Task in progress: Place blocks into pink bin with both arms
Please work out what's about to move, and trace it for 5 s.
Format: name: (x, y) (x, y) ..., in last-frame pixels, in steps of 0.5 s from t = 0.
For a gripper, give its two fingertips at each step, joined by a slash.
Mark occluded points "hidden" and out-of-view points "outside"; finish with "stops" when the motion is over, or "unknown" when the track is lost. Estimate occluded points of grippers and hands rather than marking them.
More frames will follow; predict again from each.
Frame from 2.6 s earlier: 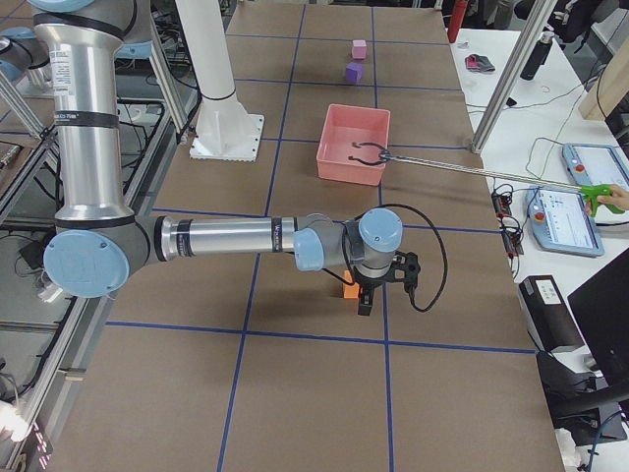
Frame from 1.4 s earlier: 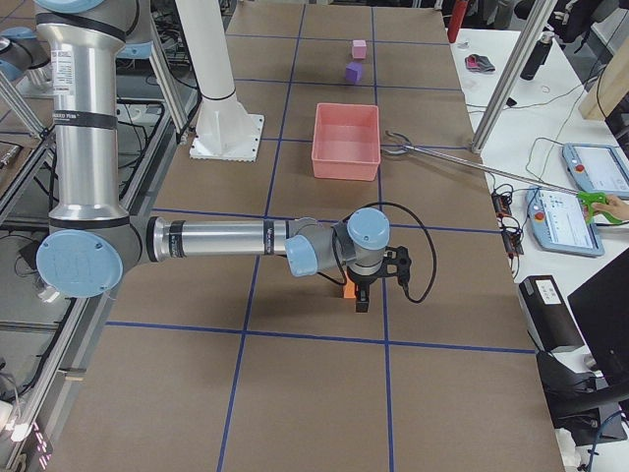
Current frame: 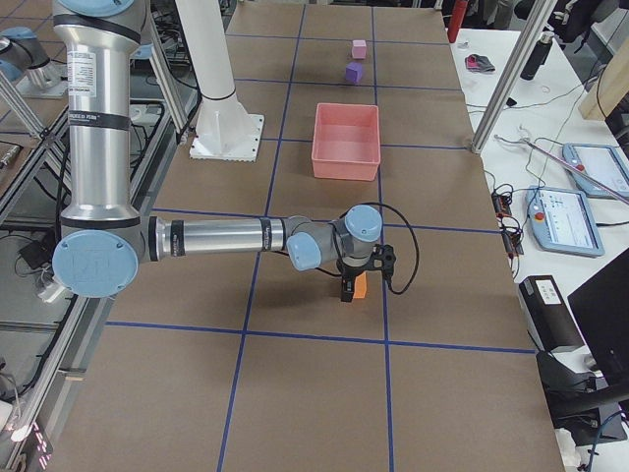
orange block: (354, 284) (354, 284) (354, 284) (354, 284) (358, 251) (363, 217) (356, 182) (347, 148) (344, 148) (342, 153) (341, 155)
long reacher tool with green handle: (585, 176) (580, 181) (576, 185) stops
robot's left gripper: outside/(356, 1) outside/(356, 2) outside/(356, 2) outside/(356, 2) outside/(356, 2) outside/(356, 2) outside/(356, 2) (360, 2)/(357, 10) (359, 28)/(357, 36) (358, 34)/(359, 43) (357, 40)/(359, 50)
robot's right gripper: (346, 268)/(344, 297) (346, 268)/(345, 295) (353, 266)/(353, 293) (352, 269)/(353, 295) (354, 271)/(355, 288) (363, 217)/(360, 234) (360, 153)/(354, 166) (348, 135)/(341, 147) (343, 138)/(337, 149) (347, 133)/(337, 150) (350, 133)/(340, 149)

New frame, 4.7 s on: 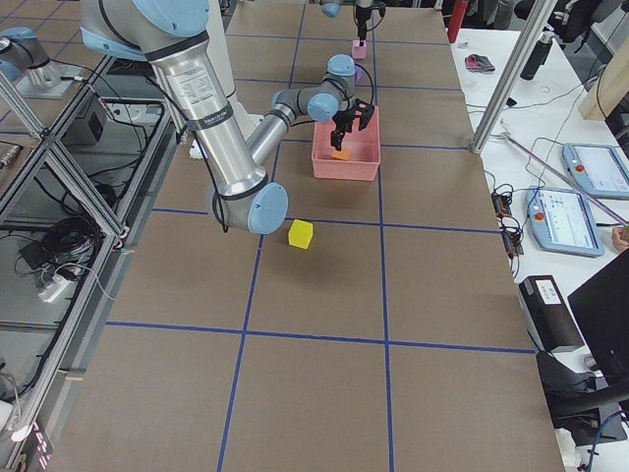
yellow block: (301, 233) (301, 233) (301, 233) (301, 233) (301, 233) (301, 233) (303, 230) (312, 215) (320, 196) (324, 168) (328, 140)
pink block: (359, 49) (360, 50) (361, 51) (359, 63) (356, 75) (354, 85) (350, 91) (345, 102) (342, 111) (341, 117) (340, 122)
robot's left gripper: (358, 36)/(360, 46) (357, 42)/(359, 51) (361, 44)/(363, 50) (370, 43)/(372, 49) (360, 67)/(363, 72) (352, 80)/(354, 86) (348, 85)/(351, 91) (344, 96)/(346, 103) (340, 106)/(342, 114) (340, 115)/(341, 122) (346, 96)/(349, 108)
robot's right gripper: (348, 133)/(338, 150) (353, 131)/(343, 149) (356, 153)/(346, 173) (339, 199)/(328, 219) (332, 220)/(320, 240) (311, 217)/(300, 236) (302, 222)/(291, 241) (304, 219)/(296, 233) (333, 173)/(325, 186) (345, 129)/(337, 140) (336, 121)/(329, 130)

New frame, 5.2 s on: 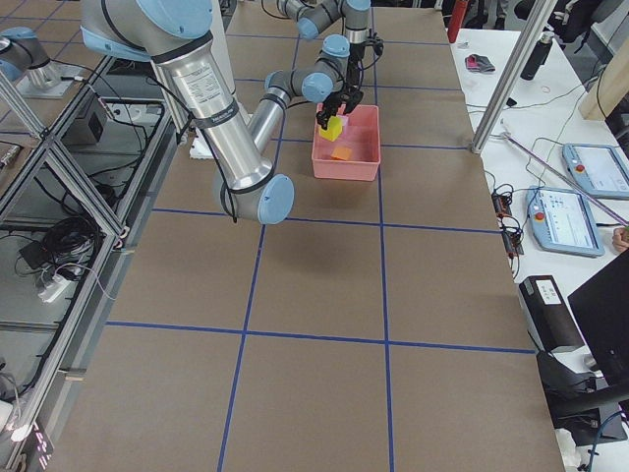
yellow block: (330, 128) (325, 131) (322, 134) (323, 137) (323, 139) (323, 139) (323, 139) hidden hidden hidden hidden
purple block: hidden hidden (354, 73) (354, 73) (354, 73) hidden hidden hidden hidden (360, 85) (359, 105)
robot's left gripper: (348, 83)/(351, 94) (348, 57)/(346, 68) (354, 51)/(347, 61) (357, 50)/(349, 60) (358, 54)/(348, 63) (358, 60)/(350, 70) (358, 65)/(351, 73) (356, 69)/(352, 75) (360, 71)/(358, 75) (361, 85)/(362, 89) (356, 112)/(356, 118)
robot's right gripper: (332, 120)/(324, 129) (323, 123)/(316, 132) (322, 123)/(315, 132) (333, 109)/(321, 125) (353, 110)/(339, 127) (363, 127)/(350, 146) (363, 132)/(350, 151) (362, 142)/(350, 161) (364, 166)/(356, 186) (367, 181)/(361, 201) (369, 184)/(363, 205)

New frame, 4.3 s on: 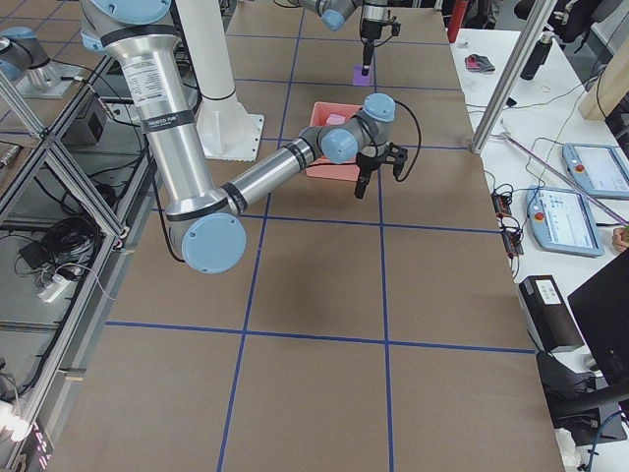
purple block: (361, 76) (360, 96) (359, 115) (358, 129) (357, 136) (356, 143) stops
robot's left gripper: (363, 72)/(363, 76) (357, 104)/(357, 109) (357, 119)/(357, 125) (356, 124)/(356, 131) (360, 110)/(360, 120) (359, 65)/(355, 75) (364, 20)/(358, 30) outside/(362, 5) outside/(362, 0) outside outside
robot's right gripper: (366, 176)/(359, 196) (368, 183)/(362, 204) (369, 184)/(363, 205) (369, 184)/(363, 205) (372, 185)/(366, 206) (381, 201)/(376, 225) (375, 235)/(373, 261) (368, 247)/(367, 274) (363, 255)/(361, 284) (356, 265)/(353, 295) (353, 273)/(349, 303)

